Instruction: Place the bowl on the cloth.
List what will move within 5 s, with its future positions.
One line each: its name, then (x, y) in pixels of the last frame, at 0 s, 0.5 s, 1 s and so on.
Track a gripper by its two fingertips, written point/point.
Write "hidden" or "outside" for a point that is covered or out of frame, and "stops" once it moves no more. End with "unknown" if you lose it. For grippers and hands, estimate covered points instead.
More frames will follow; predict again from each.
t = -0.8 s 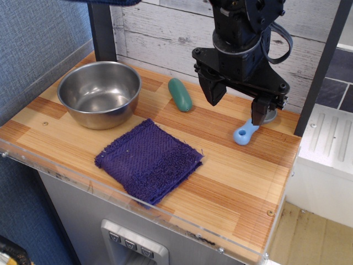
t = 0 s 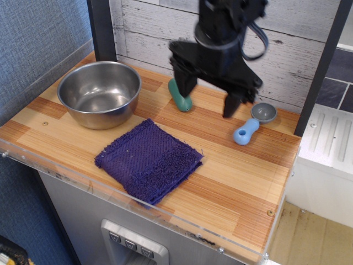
stainless steel bowl: (99, 95) (99, 95) (99, 95) (99, 95) (99, 95) (96, 93) (80, 97) (79, 101) (79, 91) (85, 71) (113, 78)
black robot gripper: (184, 97)/(227, 117) (153, 77)/(193, 100) (128, 70)/(166, 94) (113, 83)/(150, 105) (99, 95)/(133, 117) (96, 103)/(122, 120) (103, 108)/(113, 116) (107, 109)/(115, 116) (110, 98)/(117, 104) (117, 78)/(125, 84) (147, 90)/(155, 96)

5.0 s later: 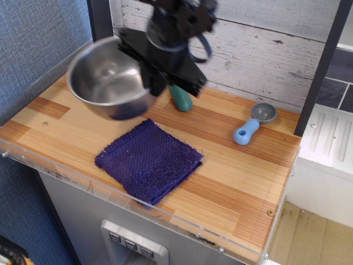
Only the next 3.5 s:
stainless steel bowl: (113, 78) (132, 105) (131, 124) (130, 133) (133, 134) stops
black robot gripper: (147, 90)/(155, 96) (164, 124)/(173, 131) (160, 142)/(168, 149) (157, 153)/(165, 160) (154, 151)/(171, 167) (149, 148)/(180, 176) (153, 127)/(191, 156) (152, 111)/(194, 137)

